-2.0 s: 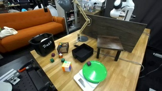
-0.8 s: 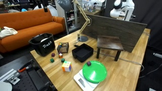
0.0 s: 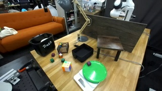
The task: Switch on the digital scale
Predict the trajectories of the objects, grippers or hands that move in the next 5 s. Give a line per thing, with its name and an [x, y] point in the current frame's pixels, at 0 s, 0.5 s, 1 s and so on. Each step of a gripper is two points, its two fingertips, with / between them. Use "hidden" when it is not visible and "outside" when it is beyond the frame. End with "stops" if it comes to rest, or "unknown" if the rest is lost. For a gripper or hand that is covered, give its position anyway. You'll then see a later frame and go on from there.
gripper: [46, 12]/[40, 8] [54, 19]/[49, 16] [55, 20]/[50, 17] [54, 27]/[51, 23] [44, 42]/[48, 35] [43, 42]/[47, 35] [46, 45]/[51, 38] [53, 62]/[59, 51] [53, 62]/[59, 51] [66, 63]/[67, 53] [73, 66]/[70, 59]

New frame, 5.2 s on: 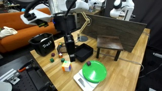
gripper: [73, 61]/[72, 58] [72, 53]/[72, 53] [75, 64]/[75, 64] [77, 73]/[77, 73] [77, 74]/[77, 74] [78, 77]/[78, 77] [86, 85]/[87, 85] [87, 85]/[87, 85] [85, 83]/[85, 83] [84, 87]/[84, 87] [87, 89]/[87, 89]

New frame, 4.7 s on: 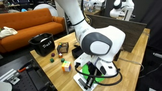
gripper: [86, 88]/[86, 88] [88, 89]/[88, 89] [89, 90]/[89, 90] [88, 89]/[88, 89] [87, 88]/[88, 88] [86, 87]/[86, 87] [85, 87]/[85, 87] [83, 90]/[84, 89] [80, 90]/[83, 81] [75, 82]/[78, 70] [74, 76]/[77, 65]

